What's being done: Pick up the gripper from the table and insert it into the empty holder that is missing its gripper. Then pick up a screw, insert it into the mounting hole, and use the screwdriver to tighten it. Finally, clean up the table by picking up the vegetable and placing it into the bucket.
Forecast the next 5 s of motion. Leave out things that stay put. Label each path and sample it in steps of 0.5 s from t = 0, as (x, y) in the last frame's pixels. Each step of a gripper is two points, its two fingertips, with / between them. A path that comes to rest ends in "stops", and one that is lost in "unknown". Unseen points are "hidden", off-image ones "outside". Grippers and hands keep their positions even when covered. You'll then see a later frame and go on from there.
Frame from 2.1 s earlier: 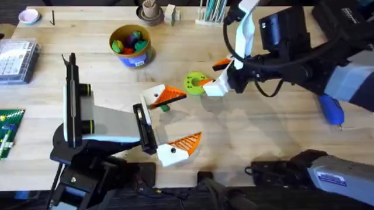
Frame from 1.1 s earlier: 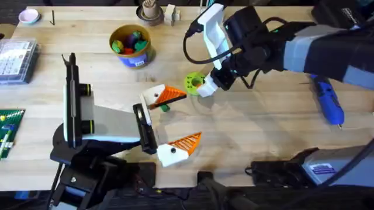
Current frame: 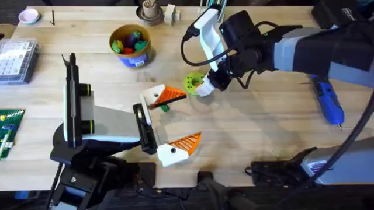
right gripper: (195, 88)/(203, 80) (195, 87)/(203, 79) (195, 86)/(202, 79) (193, 86)/(201, 79) (192, 85)/(200, 78) (192, 86)/(199, 79) (191, 86)/(198, 79) stops

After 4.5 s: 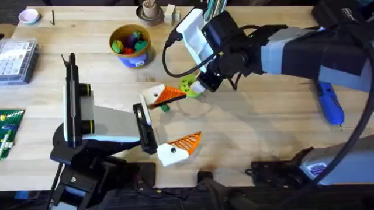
right gripper: (191, 86)/(196, 80) (191, 85)/(196, 81) (193, 83)/(195, 82) (195, 78)/(197, 76) (200, 64)/(202, 62) (200, 43)/(202, 41) (171, 44)/(172, 42) (159, 59)/(160, 57) (147, 73)/(148, 71) (147, 85)/(148, 83) (147, 88)/(148, 86)

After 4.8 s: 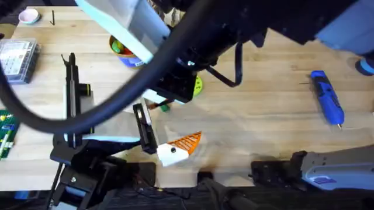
small black screw: hidden hidden hidden hidden hidden hidden hidden (156, 94) (160, 108) (161, 112) (161, 112)
left gripper: (186, 96)/(202, 131) (186, 96)/(202, 131) (186, 96)/(202, 131) (186, 96)/(202, 131) (186, 96)/(202, 131) (186, 95)/(202, 131) (186, 95)/(202, 131) (186, 95)/(202, 131) (192, 107)/(196, 116) (193, 110)/(195, 113) (193, 110)/(195, 113)
right gripper: (145, 87)/(147, 85) (149, 89)/(151, 88) (151, 90)/(153, 89) (152, 92)/(154, 90) (151, 92)/(155, 89) outside outside outside (335, 32)/(367, 42) (327, 51)/(360, 65) (315, 70)/(354, 74)

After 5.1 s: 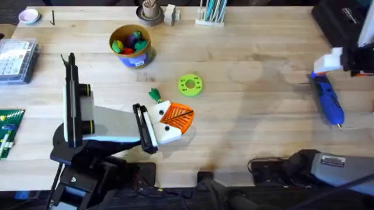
blue electric screwdriver: (328, 99) (328, 99) (328, 99) (328, 99) (328, 99) (328, 99) (327, 99) (330, 87) (336, 50) (346, 31) (336, 35)
right gripper: (313, 74)/(352, 75) (313, 89)/(345, 89) (309, 86)/(340, 85) (306, 86)/(337, 85) (305, 87)/(336, 85) (310, 87)/(329, 85) (313, 86)/(329, 84) (319, 71)/(333, 70) (332, 27)/(347, 28) outside (347, 2)/(356, 6)

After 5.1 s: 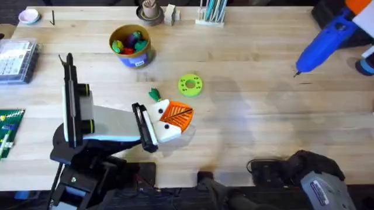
blue electric screwdriver: (331, 37) (309, 17) (254, 26) (190, 36) (156, 47) (150, 48) (149, 48) (149, 50) (149, 52) (151, 47) (185, 36)
right gripper: (347, 2)/(356, 6) outside (267, 3)/(276, 0) (181, 13)/(191, 0) (139, 37)/(152, 20) (133, 46)/(146, 26) (133, 47)/(146, 27) (133, 48)/(146, 29) (133, 52)/(146, 33) (133, 44)/(146, 25) (170, 31)/(180, 17)

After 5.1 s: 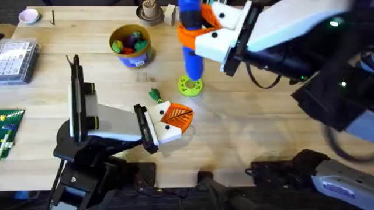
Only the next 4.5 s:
blue electric screwdriver: (192, 34) (216, 44) (241, 53) (243, 52) stops
small black screw: (162, 113) (162, 113) (162, 113) (162, 113) (160, 106) (157, 97) (151, 92) (109, 98) hidden hidden
left gripper: (193, 110)/(194, 112) (193, 110)/(194, 112) (193, 110)/(194, 112) (193, 110)/(194, 112) (190, 105)/(196, 118) (187, 97)/(200, 128) (180, 89)/(198, 119) (139, 90)/(169, 102) (143, 76)/(156, 82) (159, 78)/(164, 87)
right gripper: (178, 29)/(186, 16) (204, 42)/(211, 29) (230, 56)/(236, 42) (231, 60)/(241, 39) (221, 55)/(237, 32) (221, 27)/(244, 9) (222, 25)/(248, 8) (219, 30)/(245, 11) stops

